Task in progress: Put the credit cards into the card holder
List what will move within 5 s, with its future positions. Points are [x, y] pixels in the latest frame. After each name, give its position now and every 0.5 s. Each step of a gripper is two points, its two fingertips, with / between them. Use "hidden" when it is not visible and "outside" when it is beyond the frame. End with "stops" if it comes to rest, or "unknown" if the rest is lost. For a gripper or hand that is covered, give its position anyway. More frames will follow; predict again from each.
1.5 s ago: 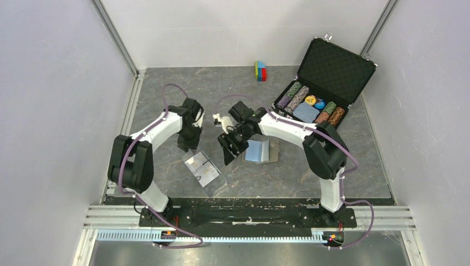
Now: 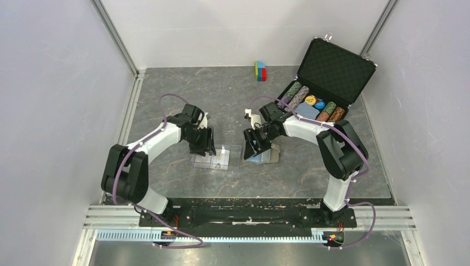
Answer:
clear plastic tray: [216, 157] [218, 157] [219, 157] [220, 157] [222, 157] [222, 157] [222, 157] [223, 155] [224, 154] stops
white credit card with gold lettering: [220, 159] [222, 158] [225, 158] [226, 158] [231, 158] [232, 158] [233, 157] [234, 156] [235, 154] [236, 151] [238, 142]
robot's left gripper: [206, 154]/[215, 154] [214, 156]/[223, 156] [231, 157]/[240, 157] [227, 161]/[237, 160] [232, 162]/[233, 162] [233, 162]/[233, 162] [234, 160]/[234, 160] [239, 157]/[239, 157] [244, 157]/[244, 157] [243, 159]/[243, 159] [237, 146]/[237, 146]
robot's right gripper: [245, 158]/[253, 155] [245, 159]/[249, 158] [244, 161]/[247, 160] [244, 162]/[247, 161] [246, 164]/[248, 164] [246, 165]/[248, 164] [246, 165]/[249, 165] [247, 166]/[249, 166] [247, 166]/[249, 166] [246, 165]/[250, 164] [243, 146]/[252, 142]

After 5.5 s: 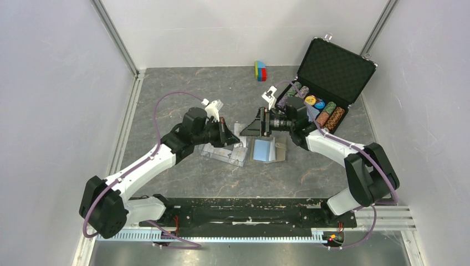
white credit card with gold lettering: [239, 135] [239, 130] [240, 129] [241, 129] [238, 127] [236, 125] [236, 123] [237, 123] [237, 124] [237, 126] [244, 120]
white credit card with black stripe: hidden [238, 131] [239, 130] [240, 130] [236, 127] [234, 126] [234, 125] [235, 125] [235, 125] [235, 127] [235, 141]
robot's left gripper: [239, 140]/[239, 140] [235, 134]/[244, 133] [235, 128]/[238, 127] [237, 129]/[237, 129] [234, 126]/[234, 126] [229, 125]/[229, 125] [231, 122]/[231, 122] [233, 122]/[233, 122] [232, 124]/[232, 124] [232, 128]/[232, 128] [231, 130]/[231, 130]
robot's right gripper: [241, 133]/[245, 133] [240, 129]/[240, 129] [241, 128]/[241, 128] [242, 130]/[242, 130] [243, 130]/[243, 131] [243, 132]/[244, 132] [244, 133]/[244, 133] [241, 131]/[241, 131] [240, 130]/[240, 130] [242, 132]/[242, 132] [250, 123]/[250, 123]

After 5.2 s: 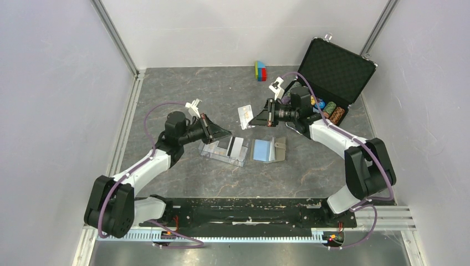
clear plastic tray: [224, 151] [224, 151] [224, 151] [224, 151] [224, 151] [224, 151] [224, 151] [223, 151] [213, 149] stops
white credit card with gold lettering: [246, 117] [247, 120] [248, 123] [247, 126] [248, 128] [251, 132] [260, 140] [270, 146] [274, 147] stops
white credit card with black stripe: [235, 147] [234, 150] [234, 151] [234, 151] [234, 151] [234, 151] [234, 151] [233, 152] [222, 152] [220, 150] [220, 148]
robot's left gripper: [230, 132]/[230, 132] [225, 138]/[230, 135] [237, 125]/[239, 122] [246, 121]/[246, 121] [246, 125]/[246, 125] [249, 127]/[249, 126] [253, 141]/[256, 140] [251, 159]/[253, 160] [236, 159]/[236, 159] [248, 147]/[248, 147] [254, 152]/[254, 152]
robot's right gripper: [250, 123]/[250, 123] [252, 126]/[252, 126] [251, 130]/[251, 130] [250, 129]/[252, 130] [251, 129]/[252, 129] [251, 130]/[251, 130] [261, 139]/[261, 139] [272, 143]/[272, 143] [274, 144]/[274, 144] [278, 142]/[278, 142] [277, 148]/[277, 148]

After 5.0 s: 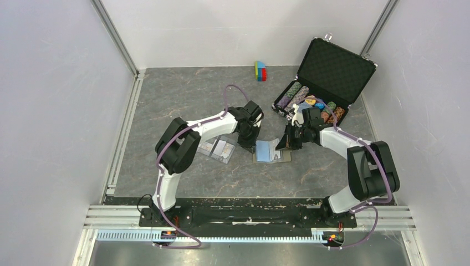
white credit card with gold lettering: [275, 150] [275, 150] [276, 151] [276, 152] [276, 153] [276, 154] [275, 154] [273, 154] [269, 153] [265, 153] [265, 153]
robot's left gripper: [254, 152]/[254, 152] [254, 154]/[254, 154] [254, 154]/[254, 154] [254, 154]/[254, 154] [254, 154]/[254, 154] [254, 154]/[254, 154] [254, 154]/[254, 154] [255, 155]/[255, 155] [254, 155]/[254, 155] [250, 150]/[257, 151] [257, 151]/[263, 151]
robot's right gripper: [276, 148]/[276, 148] [277, 150]/[277, 150] [275, 150]/[275, 150] [274, 149]/[274, 149] [272, 151]/[272, 151] [270, 151]/[270, 152] [271, 151]/[275, 152] [271, 155]/[274, 155] [265, 154]/[269, 155] [266, 149]/[272, 148] [270, 155]/[270, 155]

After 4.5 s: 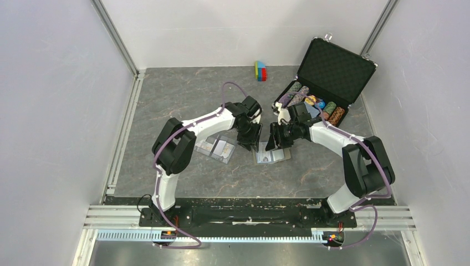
robot's left gripper: [251, 150]/[257, 151] [257, 151]/[263, 151] [255, 153]/[261, 153] [256, 151]/[262, 151] [257, 150]/[261, 150] [258, 152]/[261, 152] [262, 149]/[262, 149] [260, 151]/[264, 151] [261, 149]/[268, 150] [254, 151]/[261, 151] [256, 150]/[262, 150]
robot's right gripper: [266, 149]/[272, 149] [270, 156]/[271, 156] [271, 156]/[271, 156] [270, 156]/[270, 156] [270, 156]/[270, 156] [270, 156]/[270, 156] [269, 155]/[270, 155] [269, 138]/[271, 138] [272, 137]/[272, 137] [270, 156]/[270, 156] [271, 157]/[271, 157]

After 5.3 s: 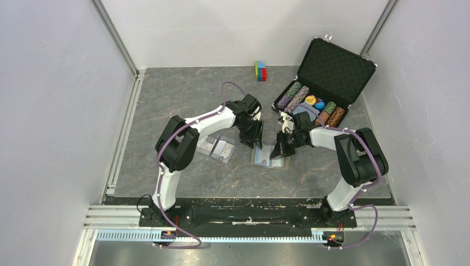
robot's left gripper: [254, 147]/[261, 148] [259, 148]/[264, 148] [259, 150]/[264, 151] [257, 150]/[264, 151] [257, 150]/[264, 151] [263, 150]/[267, 150] [264, 149]/[264, 149] [263, 148]/[269, 149] [274, 155]/[282, 156] [278, 147]/[285, 148] [235, 128]/[242, 125]
robot's right gripper: [271, 157]/[271, 157] [271, 157]/[271, 157] [271, 157]/[271, 157] [271, 157]/[271, 157] [271, 157]/[271, 157] [271, 157]/[271, 157] [270, 157]/[270, 157] [274, 140]/[274, 140] [278, 138]/[279, 138] [278, 135]/[279, 136] [257, 136]/[261, 136]

